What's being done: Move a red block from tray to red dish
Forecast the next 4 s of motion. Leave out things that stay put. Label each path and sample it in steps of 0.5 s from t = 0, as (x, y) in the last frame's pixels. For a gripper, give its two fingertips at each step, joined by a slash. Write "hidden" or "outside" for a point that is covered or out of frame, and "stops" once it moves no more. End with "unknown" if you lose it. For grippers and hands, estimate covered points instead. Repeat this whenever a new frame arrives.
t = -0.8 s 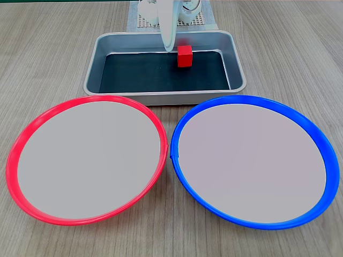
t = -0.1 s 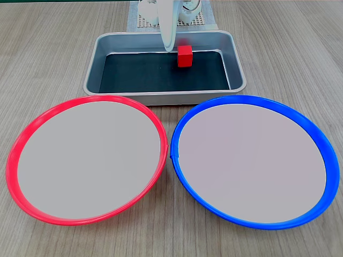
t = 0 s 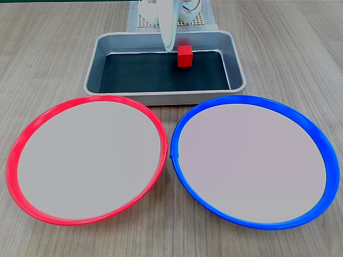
red block: (185, 56) (185, 56) (185, 56) (185, 56) (187, 56) (135, 91) (100, 127) (102, 149) (104, 172)
white robot gripper: (168, 51)/(168, 47) (172, 47)/(172, 43) (167, 35)/(175, 33) (170, 49)/(193, 48) (176, 61)/(200, 61) (126, 93)/(145, 100) (106, 101)/(120, 110) (131, 80)/(138, 83) (156, 59)/(157, 57)

